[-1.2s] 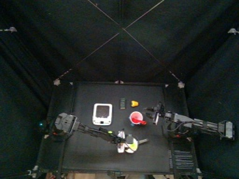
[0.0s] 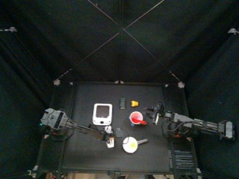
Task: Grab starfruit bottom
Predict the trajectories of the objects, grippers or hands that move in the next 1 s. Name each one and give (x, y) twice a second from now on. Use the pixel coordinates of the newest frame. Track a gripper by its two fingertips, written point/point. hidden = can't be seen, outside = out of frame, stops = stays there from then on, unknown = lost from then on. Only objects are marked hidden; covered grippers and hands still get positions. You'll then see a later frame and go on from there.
robot's left gripper: (117, 135)/(117, 144) (110, 130)/(112, 139) (110, 130)/(112, 138)

